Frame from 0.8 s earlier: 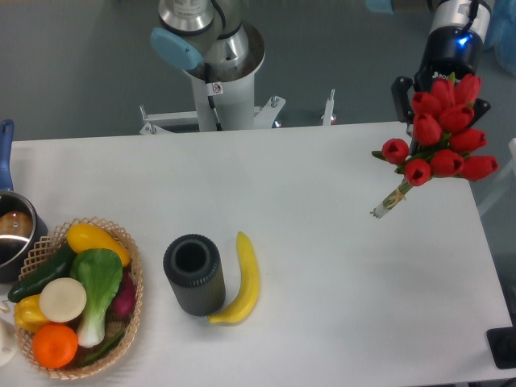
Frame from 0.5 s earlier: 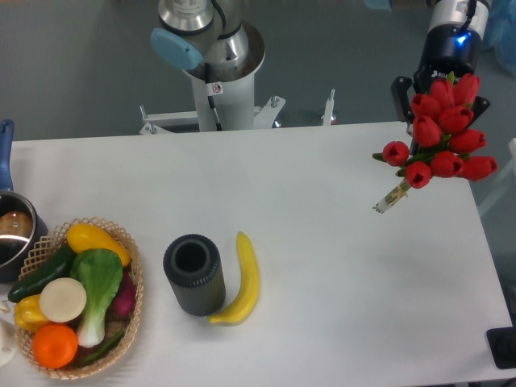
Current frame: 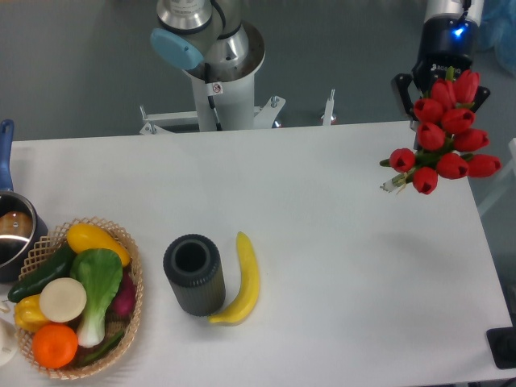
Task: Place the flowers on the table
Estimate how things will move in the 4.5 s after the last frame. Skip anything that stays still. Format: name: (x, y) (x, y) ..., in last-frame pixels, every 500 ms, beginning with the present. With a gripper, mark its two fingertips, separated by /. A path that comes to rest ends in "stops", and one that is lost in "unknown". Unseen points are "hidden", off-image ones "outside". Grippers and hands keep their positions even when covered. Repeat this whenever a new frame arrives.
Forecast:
red tulip bouquet: (440, 141) (405, 175) (373, 215) (354, 251) (348, 271) (339, 289) (339, 297) (342, 299) stops
gripper: (439, 152)/(418, 148) (418, 167)/(397, 166) (377, 214)/(359, 212) (362, 250)/(344, 246) (358, 259)/(342, 256) (350, 281)/(335, 278) (348, 296)/(333, 293) (363, 295)/(326, 286) (418, 262)/(367, 255) (458, 196)/(402, 193)

